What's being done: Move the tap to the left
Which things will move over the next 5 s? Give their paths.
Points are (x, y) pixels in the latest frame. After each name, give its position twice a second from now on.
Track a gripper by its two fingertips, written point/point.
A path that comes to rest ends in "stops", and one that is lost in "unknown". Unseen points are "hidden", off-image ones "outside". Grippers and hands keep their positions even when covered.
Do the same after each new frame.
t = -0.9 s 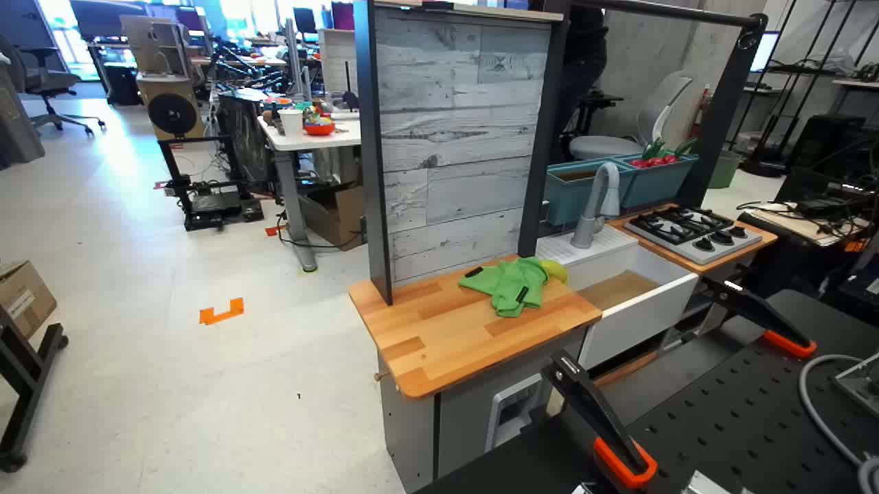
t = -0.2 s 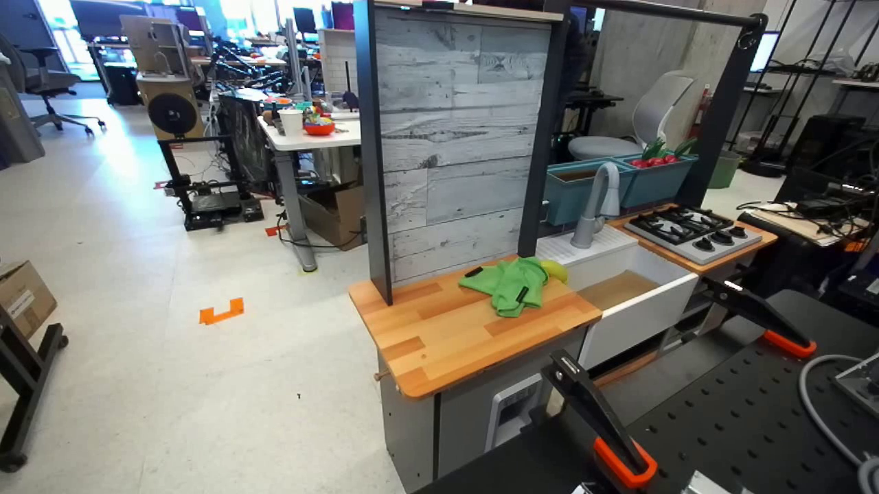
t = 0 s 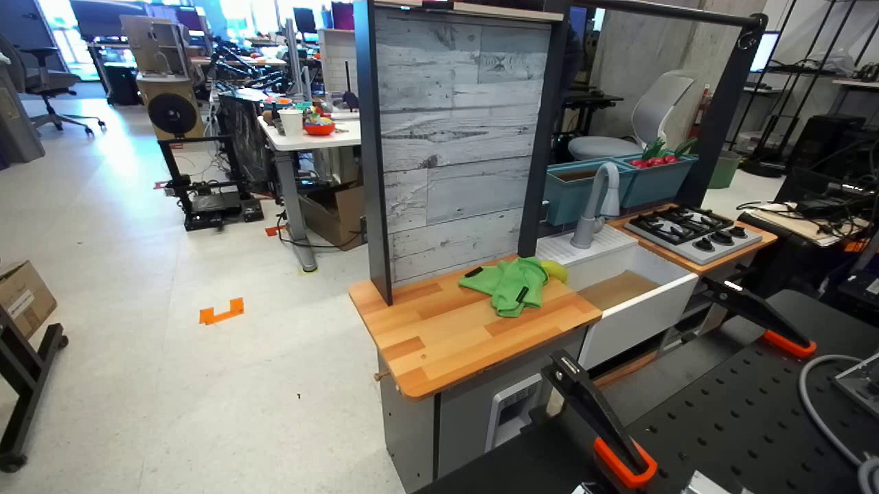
gripper: outside (717, 31)/(657, 29) (693, 98)/(641, 100) (669, 144)/(622, 143) (655, 171)/(611, 170) (640, 186)/(611, 186) (619, 187)/(608, 187) (613, 187)/(602, 186) (603, 186)/(592, 184) (600, 185)/(589, 183) (598, 185)/(575, 182)

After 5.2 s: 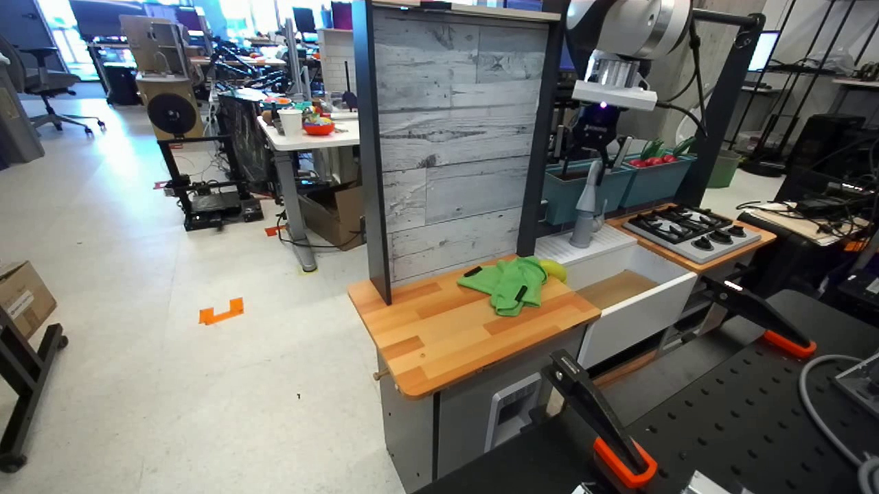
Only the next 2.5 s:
gripper: (596, 186)/(564, 180) (592, 187)/(552, 178) (594, 187)/(553, 178) (602, 182)/(563, 173) (623, 170)/(584, 162) (641, 159)/(602, 152)

